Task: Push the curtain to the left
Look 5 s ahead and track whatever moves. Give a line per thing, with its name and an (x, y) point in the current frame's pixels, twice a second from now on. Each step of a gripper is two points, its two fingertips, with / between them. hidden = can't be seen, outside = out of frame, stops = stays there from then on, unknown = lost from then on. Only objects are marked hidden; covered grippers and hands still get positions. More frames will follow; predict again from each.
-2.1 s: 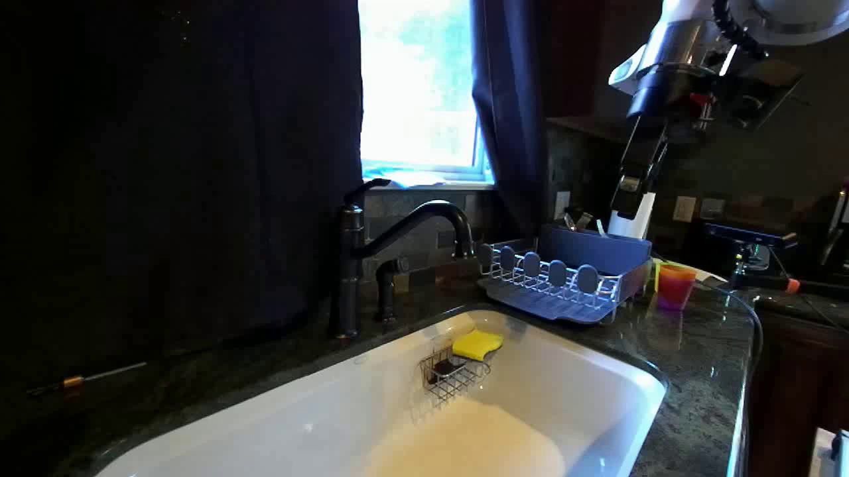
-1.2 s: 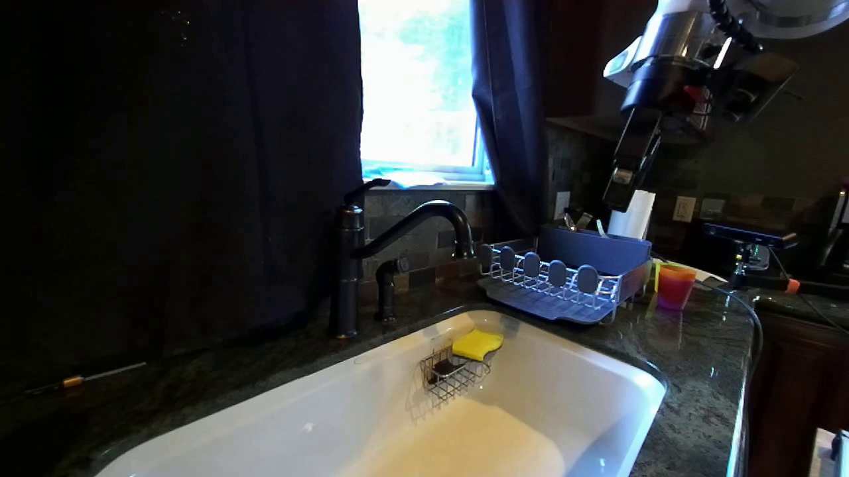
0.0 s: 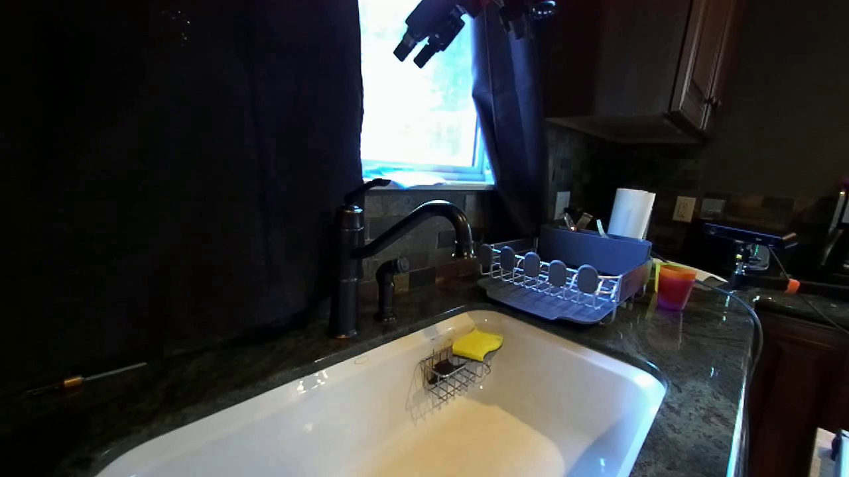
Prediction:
dark curtain: (178, 175) (178, 175) (178, 175) (174, 175) (169, 175) (163, 175) (131, 182) (100, 190) (87, 195) (81, 200) (50, 214)
gripper: (415, 64)/(397, 59) (377, 87)/(354, 82) (366, 128)/(344, 123) (349, 139)/(340, 137) (336, 137)/(336, 137) (322, 136)/(321, 136) (239, 113)/(238, 113) (141, 90)/(140, 90) (109, 90)/(107, 90) (99, 83)/(98, 83) outside

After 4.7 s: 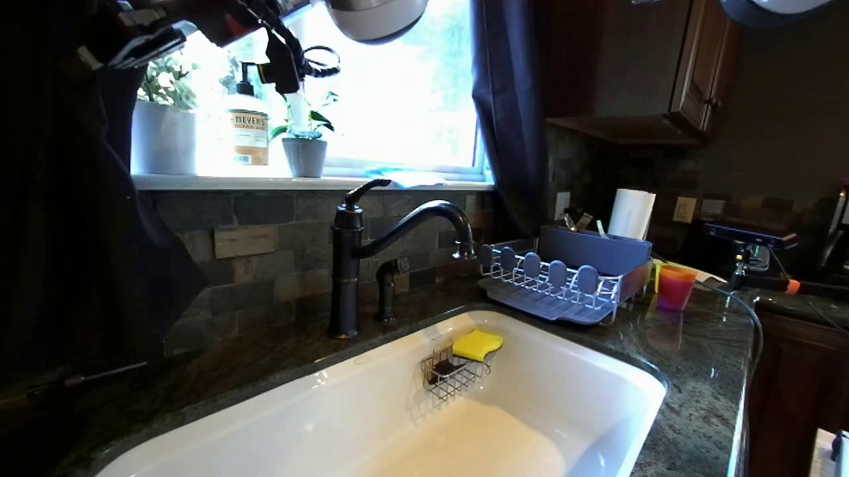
dark curtain: (80, 201) (37, 216) (23, 173) (6, 162) hidden hidden hidden hidden (45, 39) (12, 160) (17, 174)
gripper: (58, 74)/(56, 74) outside outside outside outside stops

